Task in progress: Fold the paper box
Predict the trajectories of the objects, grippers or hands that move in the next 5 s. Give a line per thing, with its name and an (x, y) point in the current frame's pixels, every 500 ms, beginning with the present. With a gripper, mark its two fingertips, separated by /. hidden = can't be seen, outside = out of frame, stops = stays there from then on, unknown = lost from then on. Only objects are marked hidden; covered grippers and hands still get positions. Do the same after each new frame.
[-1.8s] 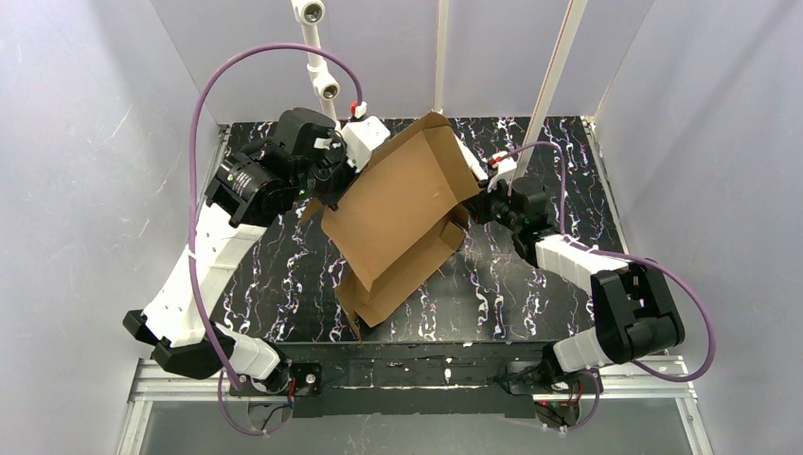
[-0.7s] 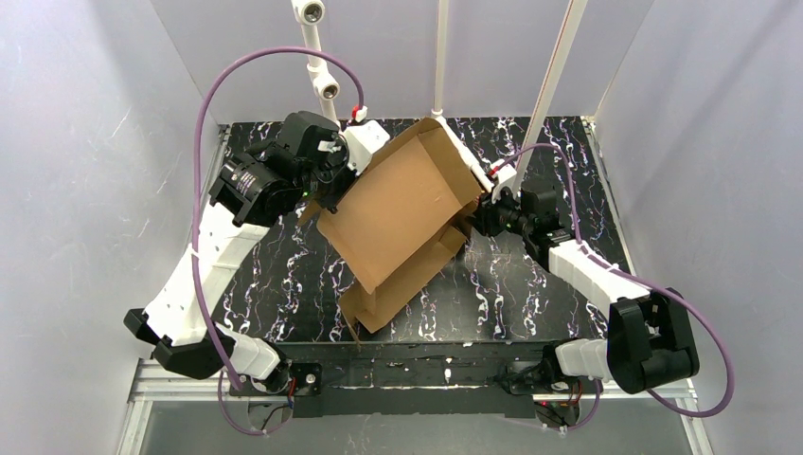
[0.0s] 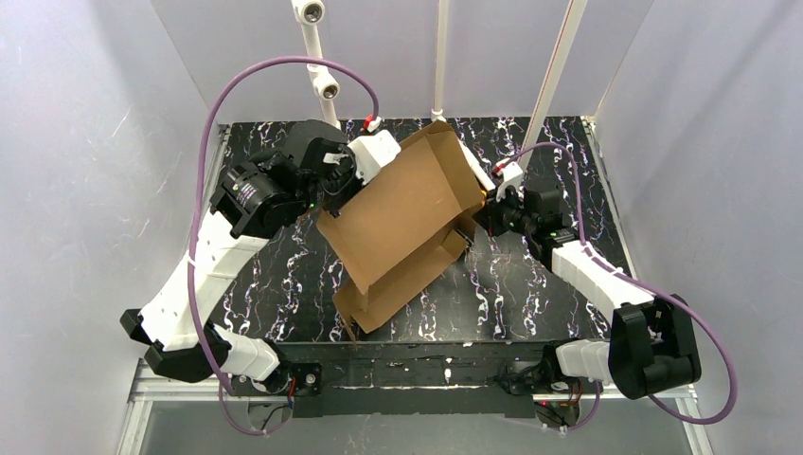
brown cardboard box: (397, 227) (399, 200) (394, 198) (389, 199) (383, 204) (378, 210) (377, 212) (378, 214) (379, 219) (383, 226) (386, 234)
robot's left gripper: (348, 184)/(349, 186) (348, 156)/(349, 157) (351, 145)/(351, 147) (350, 147)/(350, 148) (348, 153)/(348, 155) (345, 156)/(345, 158) (346, 160)/(347, 162) (348, 166)/(349, 168) (348, 176)/(349, 178) (356, 207)/(357, 208) (351, 212)/(352, 213)
robot's right gripper: (474, 214)/(474, 214) (470, 190)/(470, 190) (466, 185)/(466, 185) (459, 198)/(463, 197) (453, 207)/(462, 202) (454, 198)/(472, 182) (441, 190)/(457, 178) (443, 164)/(444, 164) (453, 174)/(453, 174) (455, 187)/(455, 187) (460, 191)/(460, 191)

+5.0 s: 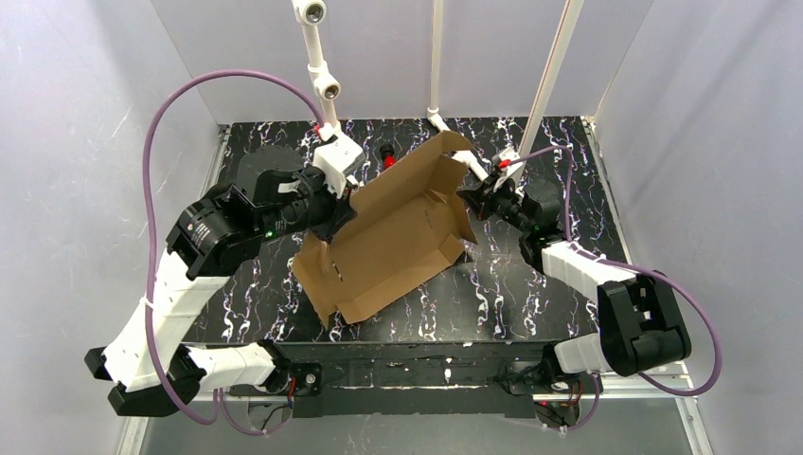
brown cardboard box: (385, 234) (394, 235) (399, 215) (398, 209) (398, 217) (397, 221) (396, 225) (399, 235) (404, 246) stops
robot's left gripper: (355, 210)/(356, 211) (353, 214)/(355, 215) (353, 174)/(355, 175) (364, 174)/(366, 174) (362, 184)/(363, 185) (366, 191)/(367, 191) (366, 195)/(367, 195) (364, 199)/(365, 199) (360, 199)/(361, 200) stops
robot's right gripper: (458, 189)/(458, 189) (463, 196)/(463, 196) (463, 178)/(463, 178) (465, 176)/(465, 176) (464, 184)/(464, 184) (460, 188)/(460, 188) (449, 195)/(450, 195) (442, 201)/(445, 198) (444, 213)/(452, 201) (484, 237)/(495, 215) (487, 266)/(495, 252)

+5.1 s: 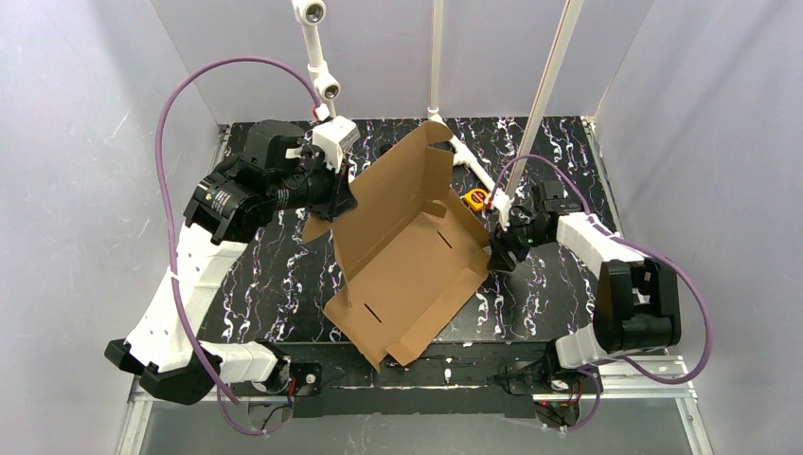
brown cardboard box: (403, 248) (399, 231) (395, 214) (393, 221) (390, 227) (390, 227) (389, 228) (391, 221) (389, 223) (385, 227) (382, 231)
robot's left gripper: (356, 201)/(357, 202) (355, 192)/(356, 193) (364, 172)/(365, 173) (368, 212)/(369, 213) (364, 234)/(365, 236) (367, 233)/(367, 235) (365, 234)/(366, 236) (360, 229)/(361, 230) (357, 213)/(358, 214) (365, 228)/(366, 229) (369, 237)/(370, 238)
robot's right gripper: (487, 266)/(495, 252) (480, 248)/(480, 248) (462, 208)/(462, 208) (461, 214)/(461, 214) (457, 238)/(465, 227) (465, 236)/(479, 212) (455, 200)/(472, 184) (467, 184)/(467, 184) (459, 177)/(459, 177) (463, 204)/(463, 204) (459, 217)/(459, 217)

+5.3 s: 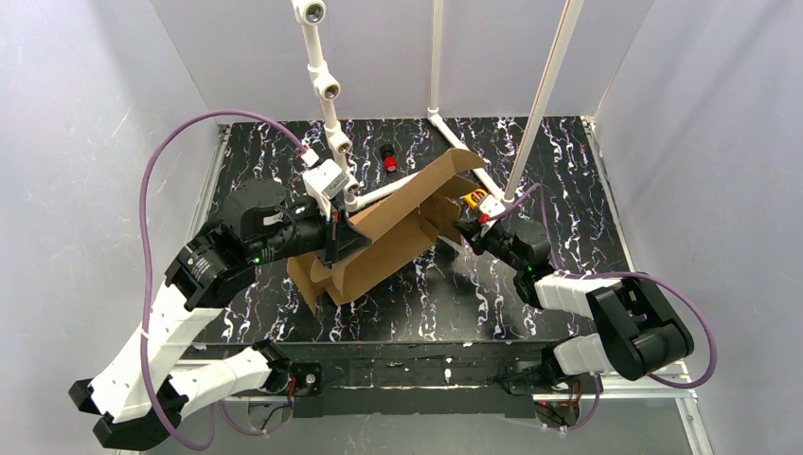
brown cardboard box: (381, 231) (377, 232) (365, 227) (361, 227) (362, 228) (363, 229) (364, 230) (365, 231) (366, 229) (369, 225) (367, 222)
robot's left gripper: (370, 236)/(371, 237) (371, 239)/(372, 240) (364, 246)/(365, 247) (363, 248)/(364, 249) (364, 249)/(365, 250) (365, 252)/(366, 253) (367, 254)/(368, 255) (369, 252)/(370, 253) (371, 248)/(372, 249) (371, 245)/(372, 246) (371, 241)/(372, 242)
robot's right gripper: (454, 222)/(454, 222) (443, 231)/(444, 229) (442, 240)/(445, 236) (440, 219)/(449, 203) (422, 217)/(433, 203) (409, 214)/(417, 197) (405, 211)/(410, 191) (399, 211)/(401, 197) (397, 204)/(401, 196) (394, 197)/(403, 181) (391, 194)/(399, 177)

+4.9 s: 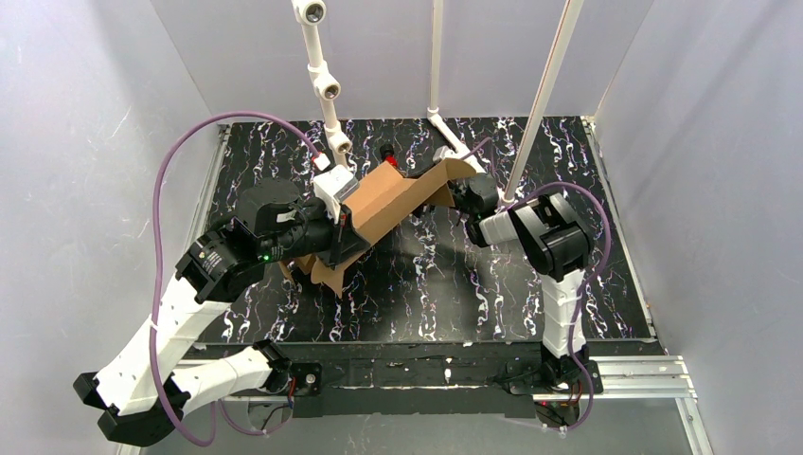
brown cardboard box: (368, 222) (366, 220) (364, 222) (364, 228) (386, 242) (423, 264) (435, 268) (427, 254) (423, 245) (426, 245) (430, 239)
robot's left gripper: (370, 242)/(371, 243) (372, 240)/(373, 241) (373, 238)/(374, 239) (356, 228)/(357, 229) (357, 226)/(358, 227) (372, 238)/(373, 238) (379, 234)/(380, 234) (380, 223)/(381, 224) (380, 212)/(381, 213) (375, 205)/(376, 206) (379, 211)/(380, 211)
robot's right gripper: (393, 196)/(403, 178) (387, 191)/(394, 174) (386, 184)/(387, 182) (395, 189)/(395, 188) (447, 225)/(447, 225) (471, 244)/(474, 240) (480, 250)/(485, 243) (478, 238)/(478, 238) (457, 227)/(462, 222) (468, 229)/(468, 228) (463, 239)/(472, 231)

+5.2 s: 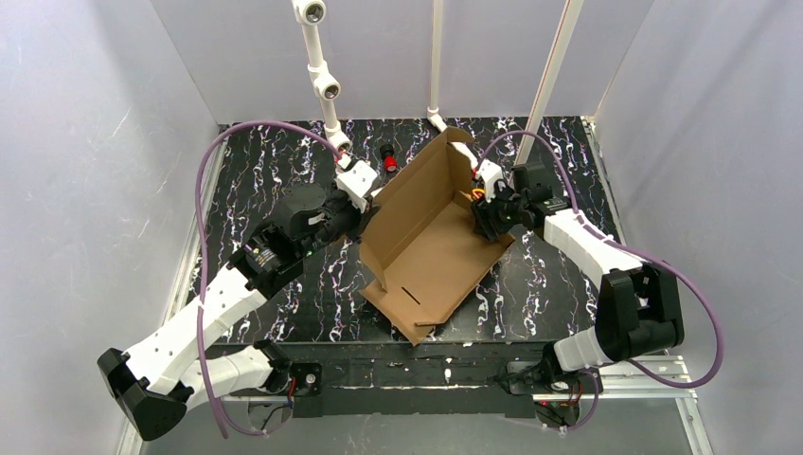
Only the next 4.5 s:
brown cardboard box: (432, 236) (430, 234) (429, 235) (428, 239) (425, 243) (426, 239) (426, 223) (421, 213) (425, 211) (430, 207)
robot's left gripper: (378, 203)/(379, 204) (379, 200)/(380, 201) (383, 206)/(384, 207) (388, 212)/(389, 213) (391, 213)/(392, 214) (371, 206)/(396, 225) (316, 253)/(349, 263) (350, 238)/(382, 244) (353, 227)/(375, 224) (336, 263)/(340, 262)
robot's right gripper: (474, 230)/(487, 218) (485, 230)/(492, 223) (486, 231)/(490, 227) (478, 231)/(487, 223) (478, 216)/(478, 216) (484, 234)/(484, 234) (488, 238)/(488, 238) (490, 239)/(490, 239) (500, 234)/(500, 234) (502, 237)/(502, 237)

